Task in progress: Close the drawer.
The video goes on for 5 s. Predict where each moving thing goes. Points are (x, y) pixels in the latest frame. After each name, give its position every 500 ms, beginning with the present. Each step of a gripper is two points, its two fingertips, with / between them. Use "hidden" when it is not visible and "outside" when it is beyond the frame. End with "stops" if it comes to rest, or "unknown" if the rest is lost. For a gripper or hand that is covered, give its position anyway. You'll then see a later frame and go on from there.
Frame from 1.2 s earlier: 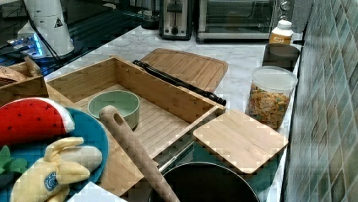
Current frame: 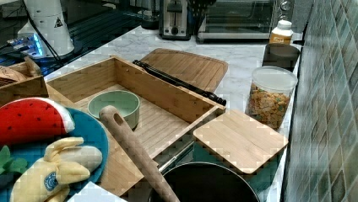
wooden drawer with black handle: (135, 109) (135, 109) (135, 109) (135, 109) (135, 109) (133, 110) (123, 115) (113, 121) (96, 130) (69, 144) (64, 147)
light green bowl: (114, 110) (114, 110) (114, 110) (114, 110) (114, 110) (111, 112) (101, 118) (90, 124) (84, 127) hidden hidden
black robot gripper: (195, 28)/(199, 29) (205, 44)/(209, 45) (209, 57)/(213, 58) (203, 65)/(207, 66) (197, 74)/(202, 75) (190, 82)/(195, 83) (179, 90)/(183, 91) (167, 98)/(172, 99) (150, 108)/(155, 110) (125, 121)/(130, 123) (121, 124)/(126, 127)

